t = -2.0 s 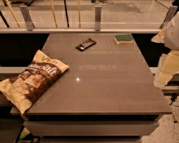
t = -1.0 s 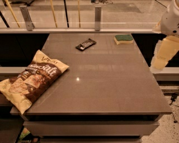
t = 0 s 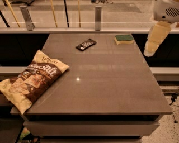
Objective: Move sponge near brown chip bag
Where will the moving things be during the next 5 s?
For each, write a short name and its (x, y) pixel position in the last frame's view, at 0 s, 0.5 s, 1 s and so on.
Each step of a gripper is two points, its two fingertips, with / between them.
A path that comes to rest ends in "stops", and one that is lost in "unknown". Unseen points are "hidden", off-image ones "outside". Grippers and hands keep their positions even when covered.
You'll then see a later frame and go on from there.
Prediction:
robot gripper: (148, 54)/(151, 20) (143, 48)/(146, 17) (140, 42)/(144, 13) (139, 43)/(144, 15) (138, 47)/(143, 20) (136, 49)/(141, 22) (133, 48)/(138, 23) (132, 50)/(136, 25) (130, 51)/(134, 25) (129, 51)/(133, 26) (127, 52)/(130, 27)

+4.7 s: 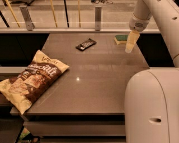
robot gripper: (128, 51)/(132, 26) (127, 52)/(130, 27) (125, 53)/(128, 28) (123, 53)/(126, 29) (122, 52)/(126, 28) (122, 52)/(126, 29) (121, 52)/(126, 29) (121, 51)/(126, 30) (121, 50)/(126, 29) stops

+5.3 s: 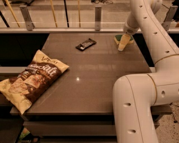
green and yellow sponge: (124, 39) (124, 39) (124, 39) (124, 39) (124, 39) (124, 39) (124, 38) (127, 34) (129, 28) (129, 23) (131, 20)
robot gripper: (120, 50)/(125, 30) (121, 46)/(124, 32) (122, 43)/(124, 34) (122, 41)/(124, 36) (122, 40)/(124, 36) (122, 40)/(124, 35) (123, 39)/(124, 34) (125, 33)/(126, 30) (127, 27)/(128, 24) (127, 23)/(128, 20) (129, 19)/(130, 16)

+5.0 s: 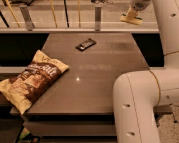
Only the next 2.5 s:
green and yellow sponge: (131, 20) (129, 24) (126, 22) (126, 22) (125, 22) (116, 43)
robot gripper: (129, 19)/(130, 16) (127, 23)/(128, 20) (124, 22)/(126, 18) (123, 22)/(125, 18) (122, 23)/(124, 18) (119, 31)/(122, 14)

